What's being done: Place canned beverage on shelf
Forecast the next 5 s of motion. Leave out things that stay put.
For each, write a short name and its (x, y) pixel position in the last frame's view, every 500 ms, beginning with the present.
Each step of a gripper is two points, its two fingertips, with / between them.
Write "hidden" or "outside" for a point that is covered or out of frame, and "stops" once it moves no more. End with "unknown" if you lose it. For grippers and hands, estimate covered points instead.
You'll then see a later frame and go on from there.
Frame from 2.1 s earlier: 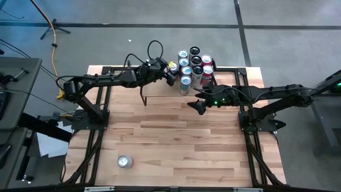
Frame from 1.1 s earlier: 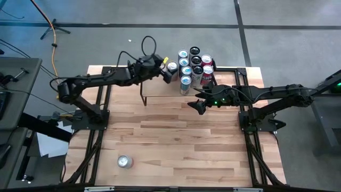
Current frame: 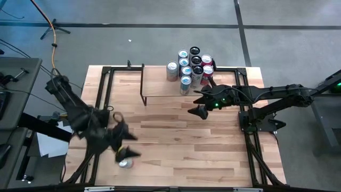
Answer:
silver can with red base: (125, 162) (125, 162) (125, 162) (125, 162) (130, 143) (138, 119) (154, 84) (165, 82) stops
robot's left gripper: (138, 139)/(140, 152) (111, 165)/(112, 182) (116, 156)/(122, 170) (123, 153)/(129, 167) (123, 155)/(126, 163) (135, 108)/(140, 117) (150, 76)/(155, 84) (164, 75)/(167, 83) (166, 77)/(168, 86) (166, 74)/(169, 84) (169, 75)/(173, 86)
robot's right gripper: (188, 111)/(193, 102) (187, 111)/(192, 104) (187, 110)/(193, 103) (188, 110)/(194, 103) (188, 111)/(194, 103) (189, 110)/(194, 101) (188, 107)/(193, 95) (186, 103)/(191, 95) (186, 96)/(192, 89) stops

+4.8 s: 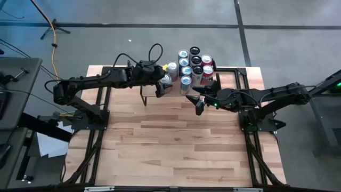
silver can with red base: (166, 83) (166, 84) (166, 84) (166, 84) (168, 83) (172, 82) (175, 81) stops
robot's left gripper: (168, 73)/(171, 84) (170, 71)/(174, 84) (168, 69)/(171, 84) (151, 82)/(155, 94) (159, 87)/(159, 88) (163, 86)/(163, 86) (170, 87)/(170, 87) (173, 89)/(173, 89) (179, 89)/(179, 89) (182, 88)/(182, 88) (170, 91)/(170, 91)

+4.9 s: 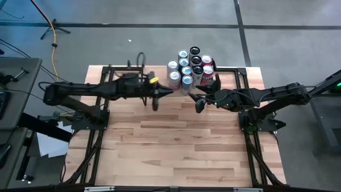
robot's left gripper: (173, 90)/(173, 90) (153, 94)/(153, 94) (143, 94)/(143, 94) (136, 102)/(136, 102) (131, 104)/(131, 104) (135, 108)/(135, 108) (134, 107)/(134, 107) (133, 108)/(133, 108) (135, 111)/(135, 111) (135, 111)/(135, 111) (134, 116)/(134, 116)
robot's right gripper: (189, 94)/(195, 87) (187, 95)/(192, 88) (193, 92)/(195, 89) (201, 96)/(201, 96) (202, 102)/(202, 102) (199, 115)/(199, 115) (205, 109)/(205, 109) (212, 111)/(212, 111) (210, 111)/(210, 111) (211, 111)/(211, 111) (215, 107)/(215, 107)

